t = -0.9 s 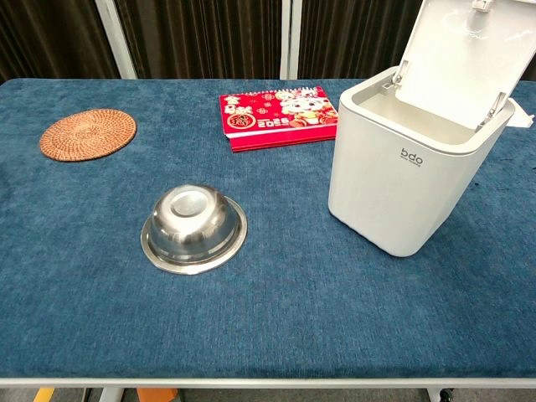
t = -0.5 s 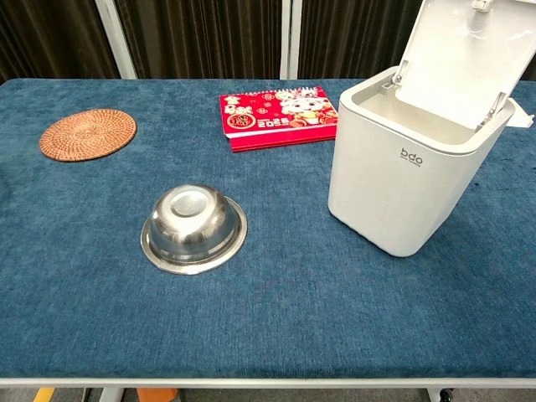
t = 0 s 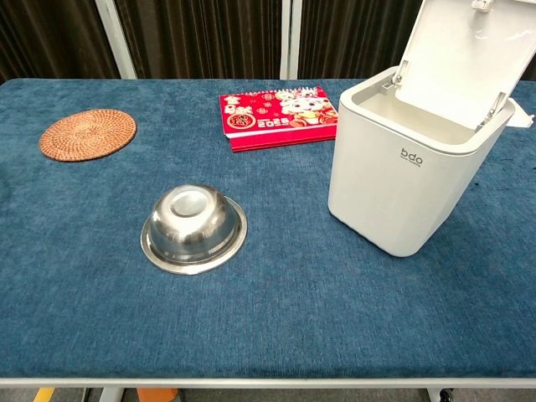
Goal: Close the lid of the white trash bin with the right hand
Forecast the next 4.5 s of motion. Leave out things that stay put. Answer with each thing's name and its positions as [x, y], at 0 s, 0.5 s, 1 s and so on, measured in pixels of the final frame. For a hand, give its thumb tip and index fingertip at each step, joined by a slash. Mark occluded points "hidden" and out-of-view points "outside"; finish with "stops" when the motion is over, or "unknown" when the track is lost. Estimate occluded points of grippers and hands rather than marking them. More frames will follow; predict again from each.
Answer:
white trash bin lid: [466, 57] [466, 57] [466, 57] [460, 60] [443, 79] [429, 97] [422, 108] stops
right robot hand: outside outside outside outside [518, 106]/[414, 71] [504, 120]/[400, 86] [486, 143]/[388, 106] [482, 153]/[388, 111] outside outside

